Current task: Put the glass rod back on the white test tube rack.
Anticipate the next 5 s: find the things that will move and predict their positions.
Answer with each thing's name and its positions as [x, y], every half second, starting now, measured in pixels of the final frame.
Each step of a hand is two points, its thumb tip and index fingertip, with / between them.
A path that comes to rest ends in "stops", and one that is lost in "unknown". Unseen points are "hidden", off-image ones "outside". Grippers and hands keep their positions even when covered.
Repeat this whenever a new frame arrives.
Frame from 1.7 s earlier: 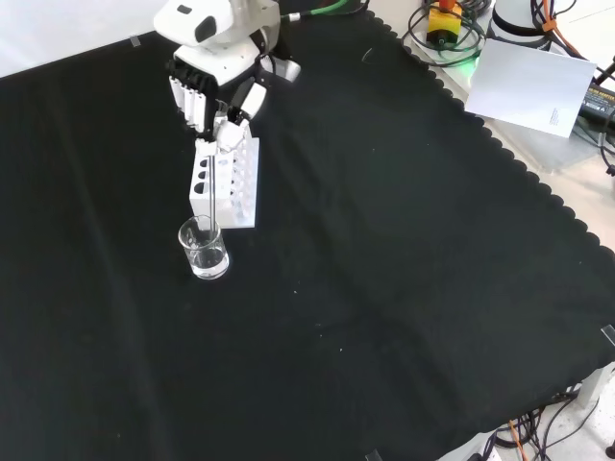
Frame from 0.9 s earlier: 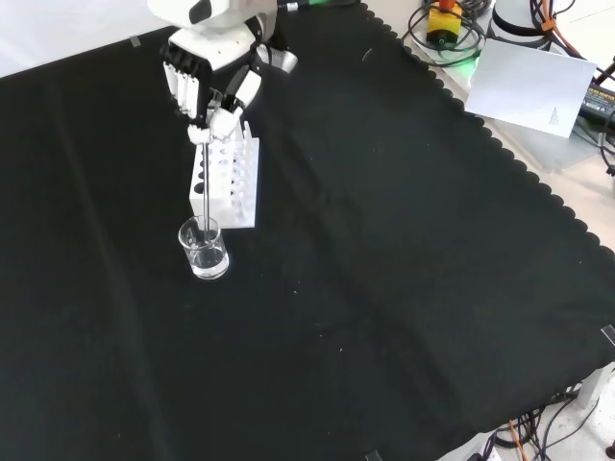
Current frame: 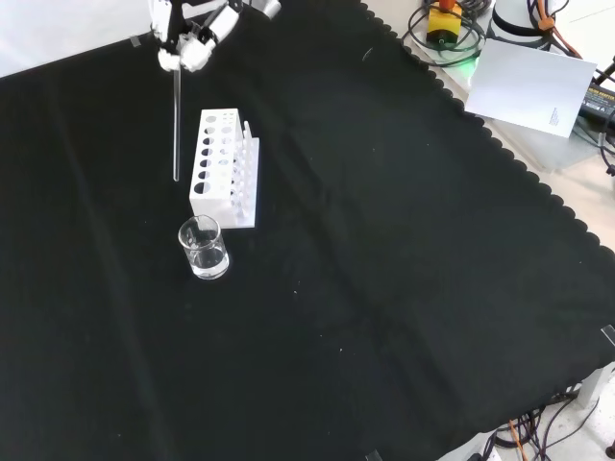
glass rod: [177, 120] [176, 107] [175, 95] [177, 83] [188, 74] [199, 67] [216, 67] [237, 70] [243, 77] [240, 84] [236, 89]
white five-fingered robot hand: [187, 62]/[171, 63] [187, 51]/[170, 51] [186, 39]/[169, 39] [188, 28]/[171, 27] [201, 18]/[184, 16] [213, 11]/[196, 9] [231, 11]/[214, 9] [253, 16]/[235, 13] [259, 22]/[242, 21] [255, 28]/[238, 27] [250, 33]/[233, 32]

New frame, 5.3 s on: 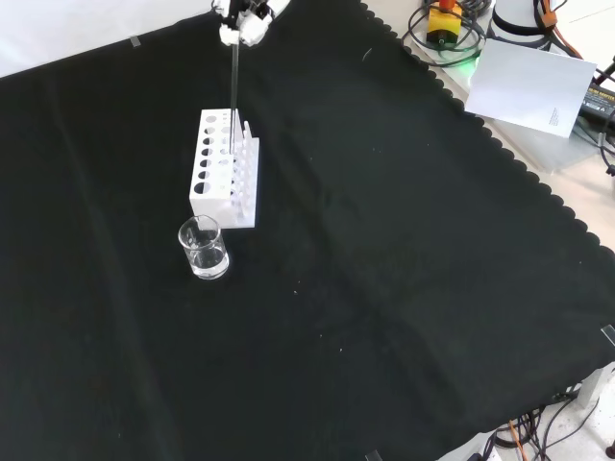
glass rod: [234, 94] [226, 96] [222, 98] [220, 102] [225, 108] [226, 113] [226, 123] [224, 131] [223, 140] [221, 146] [218, 148]
white five-fingered robot hand: [247, 37]/[230, 37] [237, 40]/[220, 40] [233, 43]/[215, 43] [231, 46]/[213, 47] [234, 55]/[217, 56] [235, 61]/[218, 62] [235, 73]/[219, 75] [232, 84]/[216, 87] [229, 95]/[213, 99] [224, 105]/[208, 109] [218, 108]/[197, 111]

